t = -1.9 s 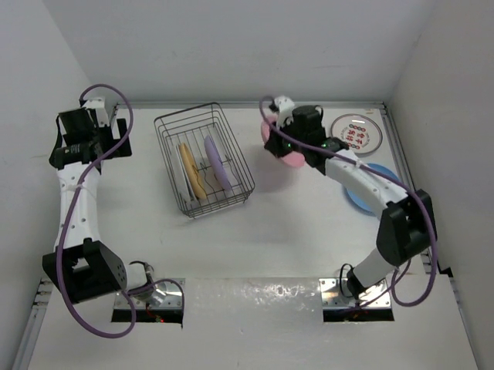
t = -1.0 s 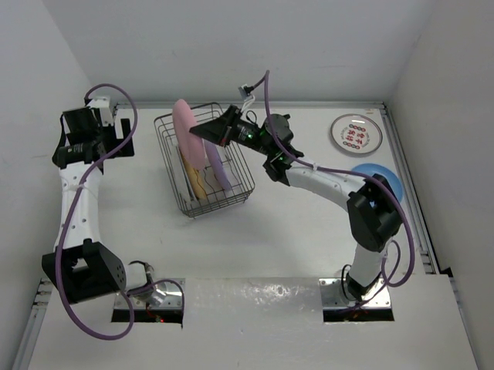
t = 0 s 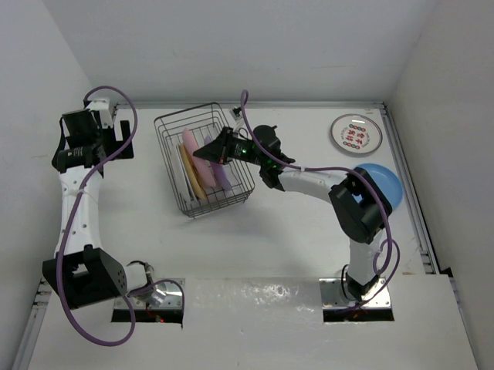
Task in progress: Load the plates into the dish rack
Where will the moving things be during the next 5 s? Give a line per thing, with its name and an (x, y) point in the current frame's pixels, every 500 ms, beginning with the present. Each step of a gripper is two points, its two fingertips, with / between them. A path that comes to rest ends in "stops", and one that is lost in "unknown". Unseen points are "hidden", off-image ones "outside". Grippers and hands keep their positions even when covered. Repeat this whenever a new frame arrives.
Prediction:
pink plate: (198, 158) (196, 158) (200, 163) (201, 170) stops
white plate with red pattern: (356, 134) (356, 134) (356, 134) (356, 134) (356, 134) (356, 134) (356, 134) (356, 134) (357, 134) (351, 130) (319, 123)
robot's right gripper: (195, 153)/(195, 153) (194, 145)/(194, 145) (198, 156)/(198, 156) (195, 165)/(196, 165) (196, 174)/(207, 168) (259, 113)/(282, 99) (319, 161)/(333, 144) (338, 155)/(347, 144) (343, 147)/(347, 142) (342, 136)/(342, 136) (312, 120)/(312, 120)

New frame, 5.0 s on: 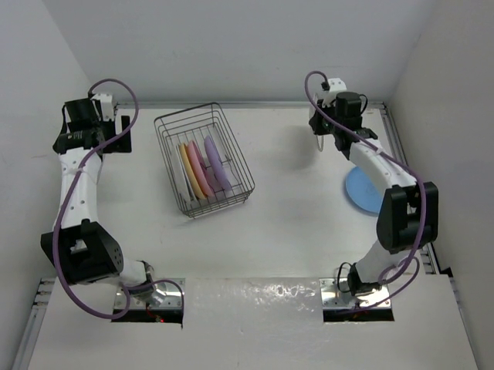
white plate with red pattern: (318, 123) (245, 100) (212, 134) (206, 136) (204, 130) (203, 137) (208, 153) (209, 168) stops
robot's right gripper: (312, 120)/(312, 120) (247, 93)/(247, 93) (214, 132)/(214, 132) (214, 136)/(214, 136) (212, 128)/(212, 128) (208, 136)/(208, 136) (208, 153)/(208, 153) (207, 169)/(207, 169) (204, 166)/(215, 158) (315, 162)/(339, 155) (344, 197)/(364, 192)

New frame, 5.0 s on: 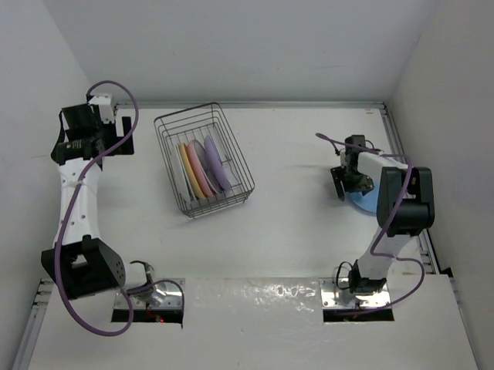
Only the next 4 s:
blue plate: (374, 188) (328, 150) (274, 106) (235, 133) (229, 147) (229, 147) (227, 147) (226, 153) (225, 160)
robot's left gripper: (98, 144)/(129, 144) (110, 182)/(138, 181) (110, 190)/(138, 191) stops
robot's right gripper: (345, 198)/(362, 194) (338, 182)/(338, 182) (267, 111)/(267, 111) (228, 134)/(228, 134) (228, 149)/(228, 149) (227, 150)/(227, 150) (225, 140)/(225, 140) (228, 157)/(228, 157) (228, 168)/(230, 167)

